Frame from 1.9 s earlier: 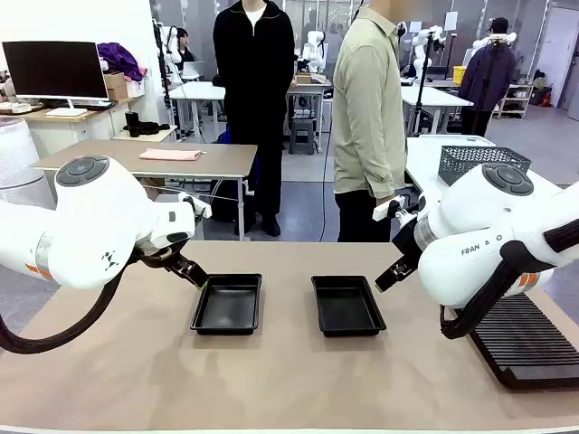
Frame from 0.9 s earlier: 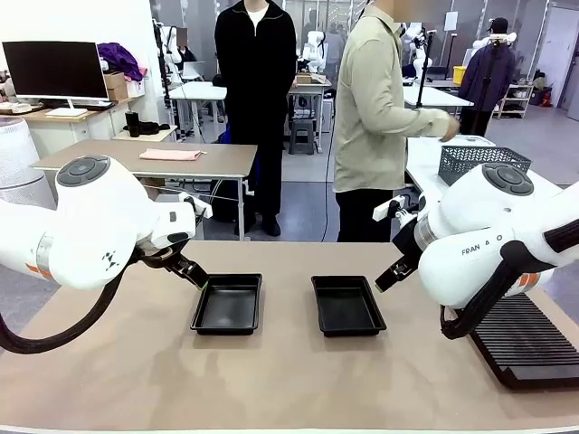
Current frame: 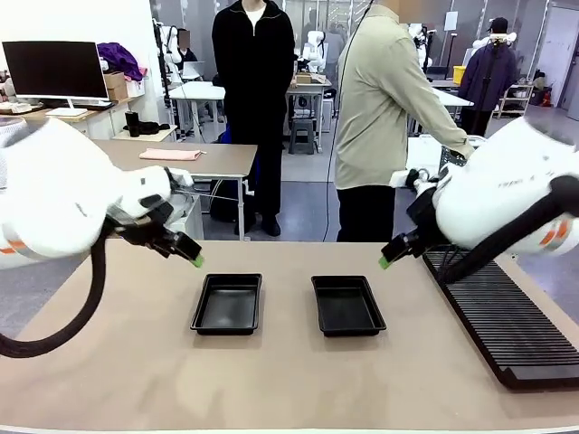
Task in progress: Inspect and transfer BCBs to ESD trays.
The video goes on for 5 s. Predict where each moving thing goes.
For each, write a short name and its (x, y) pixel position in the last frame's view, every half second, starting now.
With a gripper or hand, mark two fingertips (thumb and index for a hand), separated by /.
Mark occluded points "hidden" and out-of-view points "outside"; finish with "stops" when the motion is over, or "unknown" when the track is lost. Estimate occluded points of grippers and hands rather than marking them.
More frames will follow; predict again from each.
green circuit board: hidden hidden (470, 141) (461, 124) (460, 117) (464, 116) (468, 116) (471, 118) (471, 118) (471, 116) (470, 113)
hand on the left: (481, 170)/(489, 174) (481, 168)/(489, 172) (484, 145)/(490, 149) (472, 120)/(475, 127) (459, 117)/(461, 124) (446, 128)/(447, 134) (436, 141)/(436, 145) (432, 149)/(431, 154) (432, 149)/(431, 154) (441, 132)/(441, 138) (457, 109)/(458, 115)
hand on the right: outside outside outside (458, 101)/(472, 104) (461, 103)/(474, 103) (466, 106)/(477, 101) (470, 109)/(480, 101) (473, 111)/(483, 103) (473, 111)/(483, 104) (471, 110)/(481, 104) (466, 110)/(475, 107)
robot's left gripper: (199, 263)/(170, 253) (167, 222)/(146, 232) (130, 193)/(128, 217) (103, 188)/(118, 220) (86, 188)/(109, 221) (78, 186)/(101, 221) (78, 188)/(99, 225) (73, 190)/(93, 227) (73, 192)/(92, 230) (68, 199)/(83, 238) (65, 201)/(79, 241)
robot's right gripper: (414, 253)/(384, 262) (440, 233)/(414, 225) (458, 235)/(443, 212) (475, 233)/(474, 198) (495, 232)/(505, 194) (508, 238)/(522, 199) (522, 242)/(536, 202) (528, 246)/(540, 205) (528, 247)/(539, 206) (529, 245)/(541, 205) (530, 248)/(546, 209)

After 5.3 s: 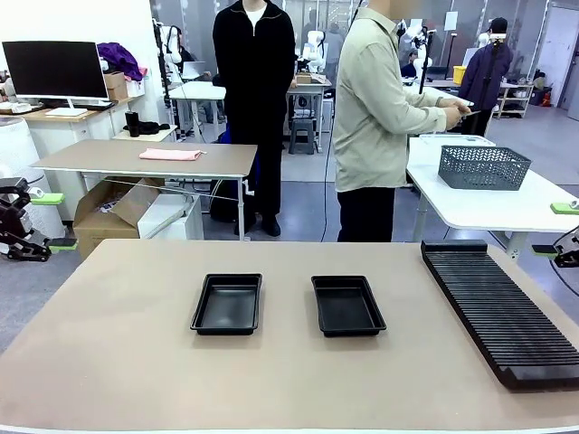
green circuit board: (470, 114) (471, 114) (470, 118) (469, 120) (468, 123) (469, 123) (478, 112) (477, 110) (475, 110) (471, 110) (453, 115)
hand on the left: (460, 110)/(462, 116) (470, 110)/(473, 116) (469, 115)/(470, 120) (470, 117)/(471, 123) (471, 120)/(472, 127) (473, 120)/(473, 128) (476, 108)/(477, 120) (476, 109)/(475, 119) (476, 112)/(472, 120) (474, 110)/(470, 118) (457, 110)/(455, 120)
hand on the right: (464, 110)/(471, 110) (462, 108)/(471, 107) (460, 110)/(466, 111) (457, 112)/(464, 112) (455, 113)/(462, 114) (448, 117)/(454, 118) (424, 133)/(424, 136) (419, 136)/(418, 139) (419, 137)/(417, 139) (418, 137)/(416, 139) outside

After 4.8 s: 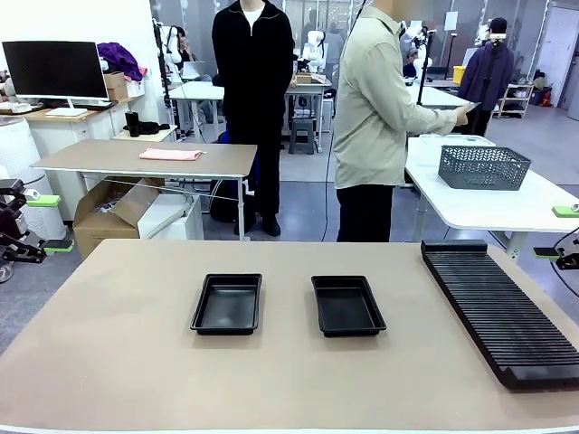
green circuit board: (466, 108) (432, 124) (393, 156) (434, 165) (498, 240) (493, 279) (493, 286) stops
hand on the left: (471, 105)/(468, 115) (434, 118)/(435, 128) (392, 152)/(392, 165) (345, 181)/(347, 194) (308, 215)/(308, 223) (315, 218)/(315, 225) (312, 218)/(312, 226) (305, 219)/(305, 227) (294, 226)/(292, 235) (299, 233)/(296, 241) (355, 206)/(352, 215)
hand on the right: outside (433, 118)/(439, 121) (395, 145)/(401, 150) (442, 156)/(449, 157) (498, 227)/(508, 228) (498, 269)/(507, 269) (497, 269)/(508, 271) (492, 253)/(507, 258) (458, 196)/(467, 207) (413, 202)/(417, 208) outside
robot's right gripper: (534, 252)/(552, 214) (534, 252)/(552, 214) (534, 252)/(552, 214) (534, 252)/(552, 214) (534, 252)/(552, 214) (534, 252)/(552, 214) (534, 252)/(552, 214) (534, 252)/(552, 214) (534, 252)/(552, 214) (538, 247)/(556, 210) (564, 218)/(577, 181)

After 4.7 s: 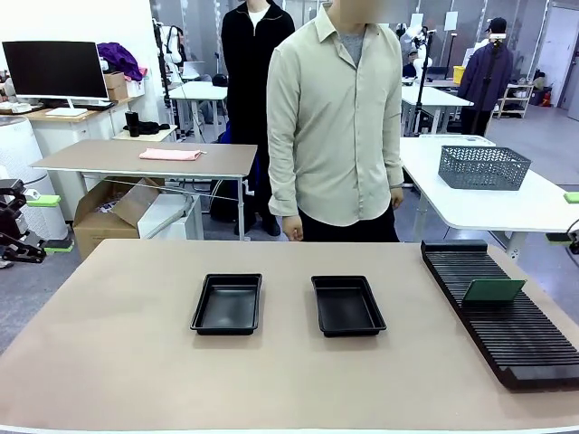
hand on the left: (301, 235)/(298, 244) (391, 187)/(388, 195) (459, 156)/(461, 160) (482, 158)/(489, 158) (483, 166)/(490, 167) (485, 163)/(492, 164) (493, 143)/(500, 143) (485, 114)/(490, 117) (474, 108)/(479, 111) (463, 116)/(466, 120) (445, 131)/(444, 136)
hand on the right: (394, 204)/(396, 209) outside outside outside outside outside outside (464, 96)/(471, 94) (466, 99)/(474, 97) (468, 101)/(477, 98) (470, 103)/(481, 96)
robot's right gripper: (546, 238)/(563, 200) (576, 204)/outside outside outside outside (573, 163)/outside (572, 173)/outside (574, 173)/outside (566, 183)/outside (544, 211)/(570, 237) (526, 233)/(549, 263)

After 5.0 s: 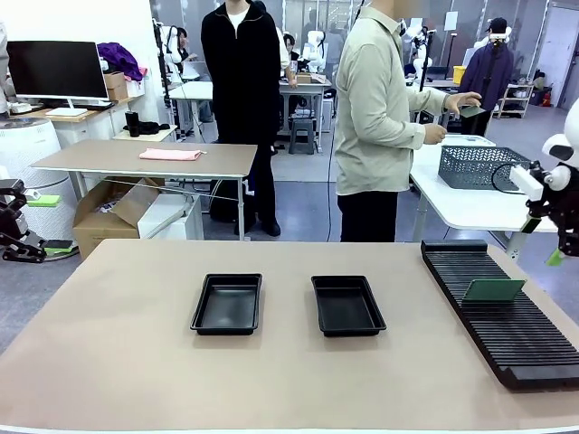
green circuit board: (471, 111) (470, 111) (468, 112) (467, 112) (466, 114) (469, 120) (472, 127) (472, 124) (473, 121) stops
hand on the left: (445, 131)/(444, 136) (453, 124)/(453, 130) (460, 118)/(461, 124) (468, 111)/(470, 118) (466, 113)/(468, 119) (470, 119)/(471, 126) (475, 125)/(474, 133) (475, 124)/(474, 133) (475, 123)/(473, 131) stops
hand on the right: (470, 103)/(481, 96) (465, 104)/(475, 99) (460, 105)/(469, 103) (455, 107)/(462, 107) (454, 107)/(460, 108) outside outside outside outside outside outside
robot's right gripper: (526, 233)/(549, 263) (515, 250)/(534, 282) (504, 260)/(520, 293) (495, 268)/(511, 300) (494, 271)/(510, 303) (496, 272)/(510, 302) (496, 273)/(509, 301) (496, 276)/(506, 298) (497, 280)/(504, 296) (498, 284)/(502, 293) (499, 285)/(500, 287)

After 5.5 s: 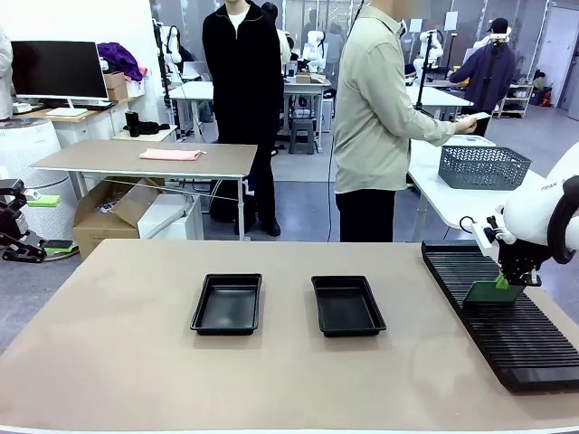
green circuit board: (495, 292) (496, 292) (496, 292) (496, 292) (500, 290) (524, 287) (551, 294) (577, 308) stops
green circuit board: (474, 118) (460, 106) (435, 134) (442, 156) (454, 185) (486, 236) (499, 268) (499, 288) stops
hand on the left: (477, 118)/(474, 128) (459, 114)/(463, 126) (434, 137)/(435, 146) (380, 169)/(381, 178) (334, 196)/(336, 206) (324, 203)/(327, 212) (318, 207)/(321, 215) (316, 209)/(318, 217) (313, 210)/(316, 218) (300, 221)/(300, 229) (287, 232)/(284, 241)
hand on the right: outside (454, 104)/(468, 102) (434, 128)/(440, 132) (445, 148)/(451, 151) (460, 175)/(467, 175) (493, 224)/(502, 224) (506, 257)/(516, 257) (507, 278)/(518, 278) (507, 285)/(516, 287) (453, 251)/(458, 255) (399, 217)/(401, 224)
robot's right gripper: (500, 285)/(500, 286) (500, 285)/(500, 285) (500, 285)/(500, 285) (500, 285)/(500, 285) (501, 282)/(502, 282) (518, 279)/(518, 279) (573, 282)/(574, 282) outside stops

